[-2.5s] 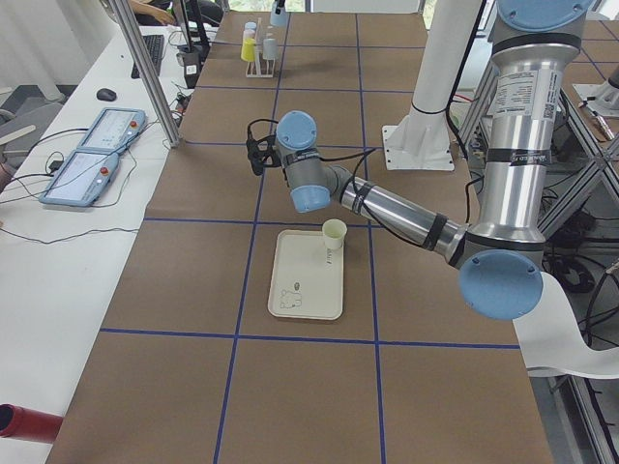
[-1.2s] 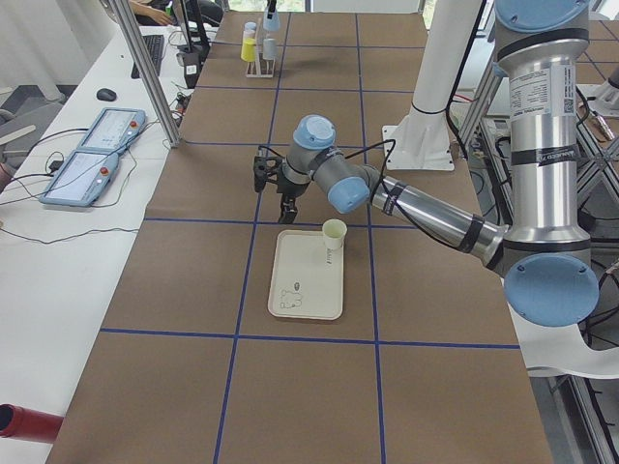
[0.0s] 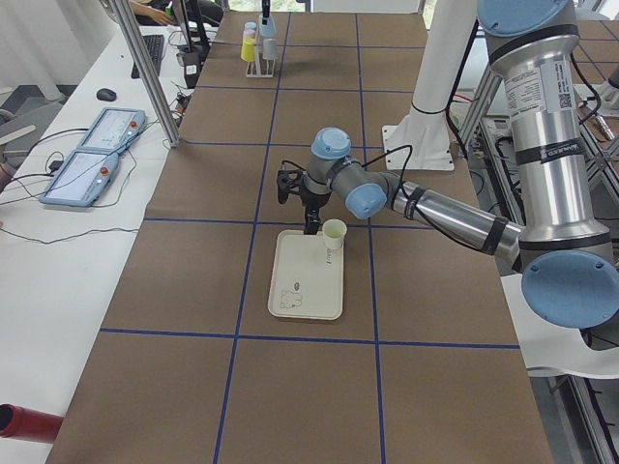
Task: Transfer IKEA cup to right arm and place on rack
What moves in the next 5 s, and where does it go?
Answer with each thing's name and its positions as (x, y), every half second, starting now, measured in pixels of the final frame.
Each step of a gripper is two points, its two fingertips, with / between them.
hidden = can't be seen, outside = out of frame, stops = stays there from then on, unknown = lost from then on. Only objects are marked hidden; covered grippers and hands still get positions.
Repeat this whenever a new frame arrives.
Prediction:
pale cream cup: (334, 234) (334, 234) (334, 234) (334, 234) (334, 234) (334, 234) (335, 232) (335, 231) (325, 200) (311, 164) (308, 130)
robot's left gripper: (306, 234)/(305, 208) (310, 234)/(309, 208) (316, 235)/(314, 209) (334, 243)/(332, 219) (336, 248)/(334, 224) (336, 249)/(335, 226) (340, 253)/(340, 232) (342, 240)/(342, 236) (324, 219)/(323, 218) (311, 180)/(311, 178) (316, 131)/(316, 130)
robot's right gripper: (265, 28)/(265, 21) (267, 30)/(266, 23) (268, 32)/(267, 25) (268, 35)/(267, 28) (271, 28)/(269, 19) (281, 18)/(280, 10) (286, 19)/(285, 13) (288, 25)/(287, 19) (289, 31)/(288, 25) (291, 54)/(292, 49) (300, 62)/(303, 65)

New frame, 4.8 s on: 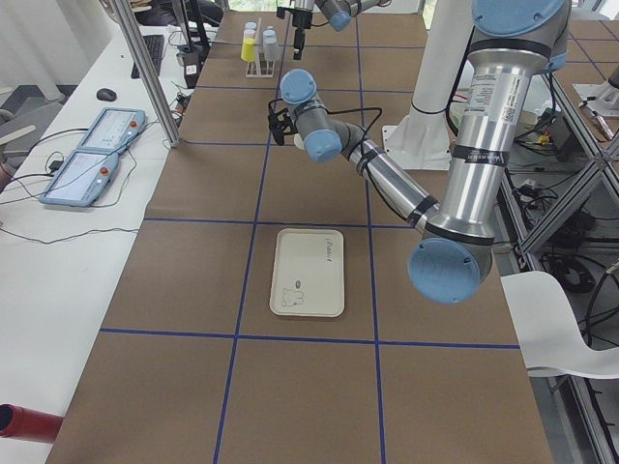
pale cream cup: (303, 140) (318, 113) (332, 86) (332, 76) (332, 69) (333, 61) (337, 48) (342, 38) (344, 36) (347, 34) (349, 33)
robot's left gripper: (314, 147)/(313, 146) (328, 113)/(328, 112) (342, 93)/(342, 92) (336, 91)/(336, 90) (328, 88)/(328, 86) (336, 77)/(336, 75) (345, 53)/(344, 52) (352, 46)/(351, 45) (355, 42)/(354, 41) stops
robot's right gripper: (296, 63)/(298, 62) (309, 56)/(311, 66) (331, 44)/(328, 63) (343, 40)/(340, 62) (343, 37)/(340, 60) (344, 34)/(340, 58) (346, 30)/(342, 56) (348, 24)/(344, 52) (348, 18)/(345, 48) stops

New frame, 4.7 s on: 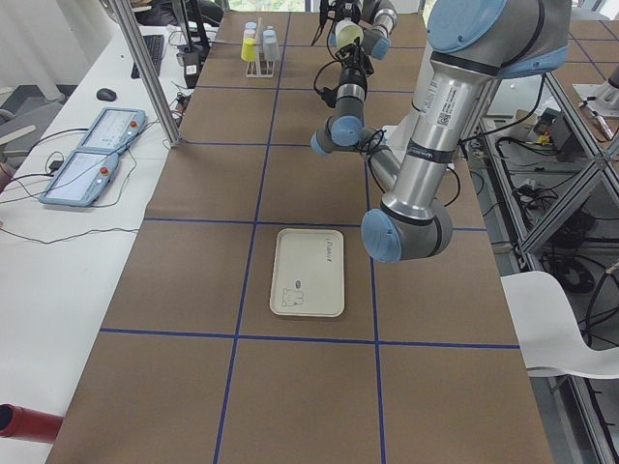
pale cream cup: (348, 34) (349, 33) (349, 33) (348, 33) (324, 38) (300, 44) (290, 35) (286, 22) (282, 13) (280, 15) (278, 16)
robot's left gripper: (359, 41)/(358, 40) (360, 40)/(359, 39) (364, 45)/(355, 38) (362, 61)/(344, 42) (328, 102)/(315, 79) (300, 161)/(296, 135) (269, 207)/(271, 179) (234, 249)/(240, 219) (224, 280)/(234, 252) (234, 287)/(242, 259) (236, 286)/(244, 258)
robot's right gripper: (347, 18)/(344, 48) (346, 21)/(344, 47) (346, 23)/(344, 45) (342, 21)/(340, 44) (316, 35)/(313, 52) (298, 41)/(295, 50) (285, 34)/(283, 37) (281, 17)/(280, 15) (286, 16)/(285, 11) (282, 19)/(282, 13) (279, 20)/(278, 15)

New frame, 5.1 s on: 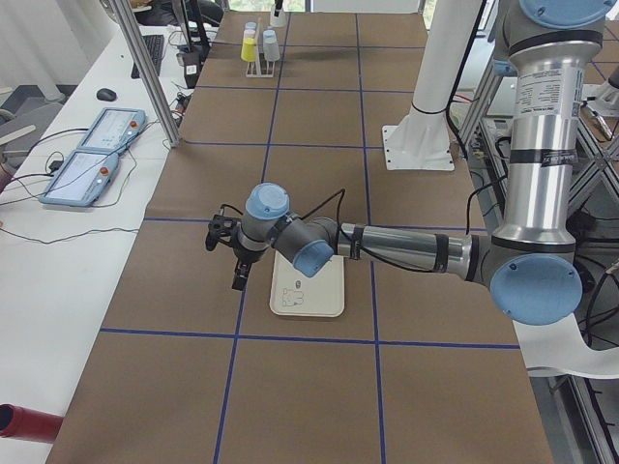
pale cream cup: (278, 16) (275, 18) (273, 19) (272, 19) (271, 19) (271, 19) (271, 19) (271, 22) (272, 26) (272, 29) (272, 31)
robot's right gripper: (278, 20)/(277, 15) (274, 21)/(273, 16) (272, 22)/(271, 16) (272, 21)/(271, 16) (271, 21)/(271, 16) (271, 20)/(270, 15) (271, 21)/(270, 16) (271, 23)/(271, 18) (272, 30)/(271, 24) stops

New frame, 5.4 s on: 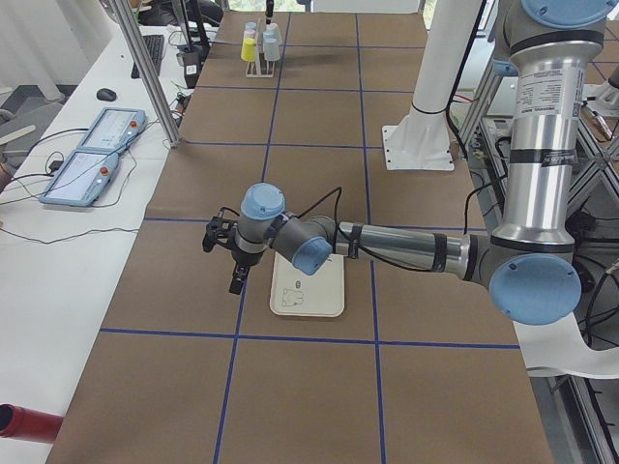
robot's left gripper: (234, 294)/(244, 266) (229, 302)/(240, 272) (256, 307)/(262, 274) (282, 316)/(285, 281) (283, 315)/(286, 281) (281, 312)/(284, 278) (280, 311)/(283, 277) (278, 312)/(282, 278) (272, 306)/(277, 272) stops
robot's right gripper: (270, 26)/(270, 18) (279, 14)/(279, 5) (290, 12)/(290, 3) (293, 13)/(293, 4) (294, 13)/(293, 4) (295, 13)/(295, 4) (295, 13)/(295, 4) (295, 13)/(294, 4) (296, 16)/(295, 7) stops

